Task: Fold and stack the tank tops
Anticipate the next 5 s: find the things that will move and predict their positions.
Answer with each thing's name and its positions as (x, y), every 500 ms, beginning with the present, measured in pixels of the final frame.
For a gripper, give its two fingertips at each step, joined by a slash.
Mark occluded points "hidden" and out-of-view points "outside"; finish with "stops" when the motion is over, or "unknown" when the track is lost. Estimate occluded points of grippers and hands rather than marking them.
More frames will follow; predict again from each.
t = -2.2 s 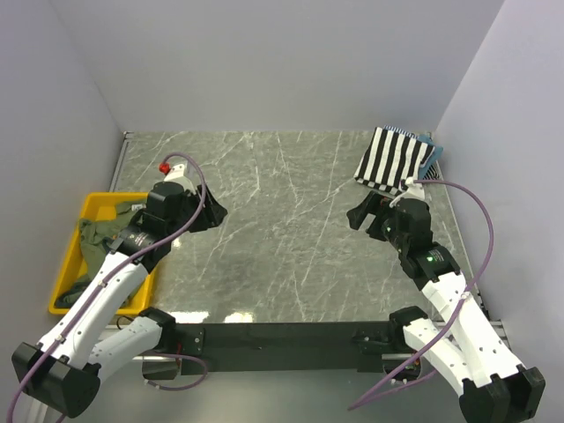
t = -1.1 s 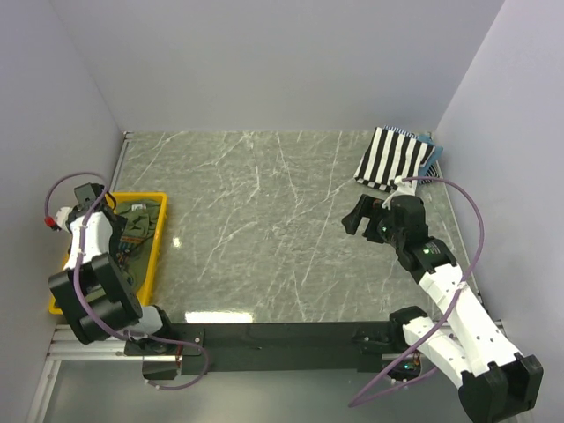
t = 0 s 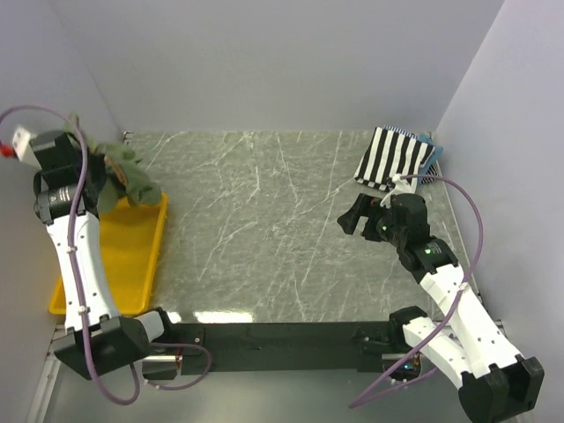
olive green tank top: (113, 172) (213, 111) (254, 227) (255, 229) (255, 229) (256, 229) (265, 227) (268, 218) (270, 214) stops
robot's left gripper: (96, 156)/(96, 156) (188, 91)/(188, 91) (200, 170)/(217, 157) (229, 224)/(235, 221) (258, 268)/(264, 266) (264, 282)/(272, 280) (225, 253)/(232, 247) (218, 220)/(228, 211) (196, 259)/(204, 251) (203, 267)/(211, 259) (207, 266)/(212, 260)
robot's right gripper: (339, 219)/(364, 224) (340, 209)/(365, 214) (333, 212)/(356, 217) (311, 254)/(333, 256) (293, 214)/(304, 217) (293, 212)/(295, 213) (331, 210)/(331, 210) (349, 234)/(350, 235) (343, 225)/(357, 233) (348, 225)/(360, 234) (345, 228)/(355, 236)

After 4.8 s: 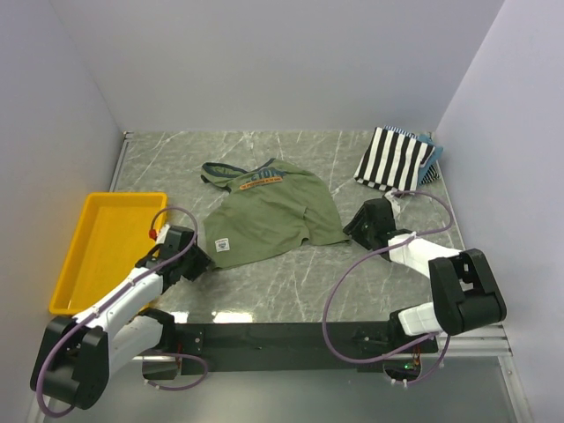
olive green tank top: (271, 212) (271, 212) (271, 212) (270, 212) (269, 211) (267, 211) (265, 211) (265, 211) (268, 195) (292, 157) (271, 177)
robot's left gripper: (205, 268)/(211, 261) (209, 264)/(212, 260) (207, 259)/(207, 259) (196, 245)/(196, 245) (188, 231)/(188, 231) (178, 222)/(178, 222) (180, 223)/(180, 223) (181, 222)/(181, 222) (166, 160)/(166, 160) (92, 103)/(92, 103) (139, 53)/(139, 53)
robot's right gripper: (345, 229)/(356, 237) (344, 229)/(354, 237) (342, 232)/(352, 241) (335, 234)/(344, 242) (332, 232)/(343, 242) (334, 236)/(343, 243) (328, 242)/(337, 247) (329, 248)/(329, 248) (364, 154)/(364, 154) (457, 77)/(457, 77) (394, 38)/(394, 38)

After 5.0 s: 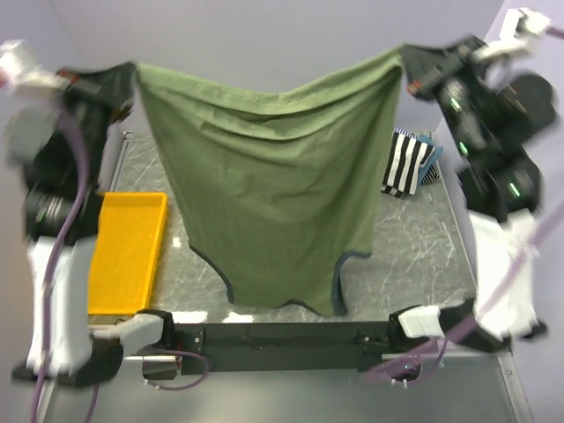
olive green tank top: (271, 181) (262, 115) (271, 75) (284, 176) (285, 197) (286, 208) (287, 214) (289, 219) stops
robot's left gripper: (134, 59)/(134, 59) (150, 5)/(150, 5) (151, 23)/(151, 23) (223, 199)/(223, 199) (212, 241)/(212, 241) (206, 258)/(206, 258) (201, 270)/(201, 270) (201, 269)/(208, 264) (199, 195)/(202, 193) (182, 185)/(185, 182) (172, 169)/(174, 165)
robot's right gripper: (398, 43)/(398, 43) (364, 11)/(364, 11) (380, 24)/(380, 24) (350, 201)/(350, 201) (356, 244)/(356, 244) (368, 254)/(368, 254) (377, 263)/(377, 263) (377, 260)/(388, 268) (289, 258)/(298, 258) (198, 287)/(204, 286) (194, 292)/(200, 290)

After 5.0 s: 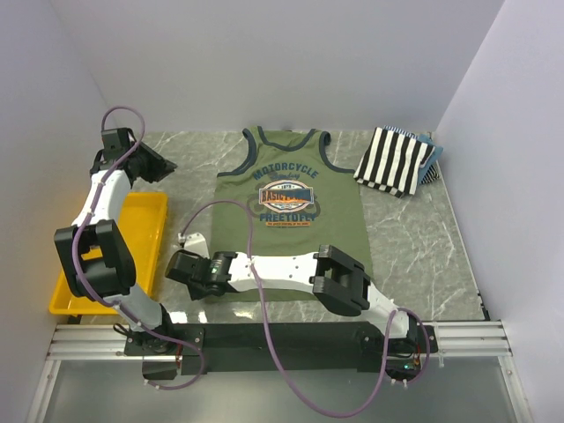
robot's left gripper: (173, 169)/(175, 166) (175, 170)/(177, 167) (175, 170)/(177, 166) (176, 170)/(178, 167) (177, 172)/(179, 168) (196, 185)/(200, 180) (211, 194)/(215, 190) (211, 194)/(216, 191) (214, 192)/(219, 188) (216, 191)/(220, 187) (214, 186)/(214, 186)
robot's right gripper: (195, 292)/(201, 290) (206, 293)/(213, 290) (207, 296)/(213, 293) (205, 299)/(212, 295) (211, 299)/(212, 299) (224, 299)/(224, 299) (218, 297)/(218, 297) (219, 293)/(219, 293) (219, 293)/(219, 293) (219, 293)/(219, 293) (215, 298)/(215, 298)

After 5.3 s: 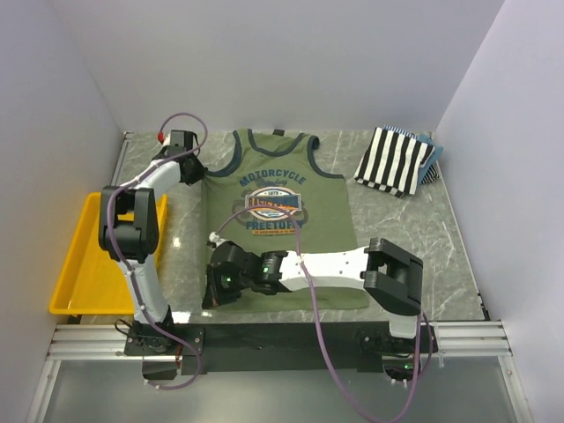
robot's left gripper: (201, 177)/(201, 177) (200, 177)/(200, 177) (238, 165)/(238, 165) (258, 171)/(258, 171) (266, 175)/(266, 175) (270, 179)/(270, 179) (269, 180)/(278, 176) (266, 168)/(276, 163) (295, 197)/(305, 195) (293, 221)/(301, 220) (315, 266)/(323, 266)
robot's right gripper: (203, 308)/(203, 308) (211, 309)/(211, 309) (244, 299)/(244, 299) (266, 302)/(266, 302) (276, 305)/(276, 305) (281, 307)/(281, 307) (281, 304)/(292, 306) (320, 249)/(334, 257) (356, 219)/(366, 227) (340, 190)/(346, 193) (336, 179)/(343, 182)

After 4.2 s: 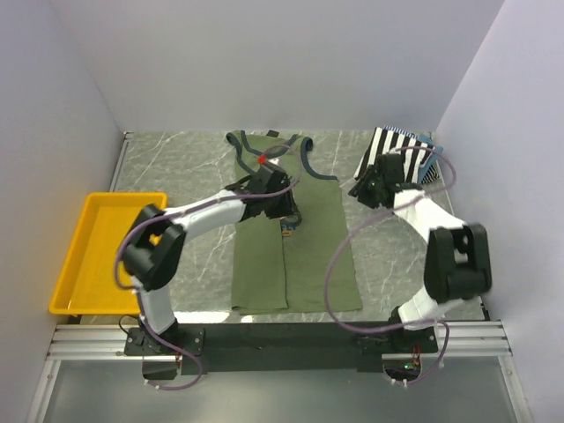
robot's left gripper: (288, 213)/(297, 211) (304, 251)/(312, 251) (321, 274)/(328, 275) (343, 289)/(350, 291) (353, 295)/(364, 299) (355, 294)/(365, 300) (358, 298)/(358, 299) (357, 295)/(357, 295) (341, 290)/(341, 290) (323, 288)/(323, 288) (301, 293)/(301, 293)
robot's right gripper: (349, 194)/(357, 199) (338, 182)/(345, 186) (336, 182)/(341, 185) (336, 183)/(336, 183) (335, 183)/(335, 183) (335, 183)/(335, 183) (335, 183)/(335, 183) (335, 183)/(335, 183) (335, 176)/(335, 176) (329, 173)/(329, 173) (312, 153)/(312, 153)

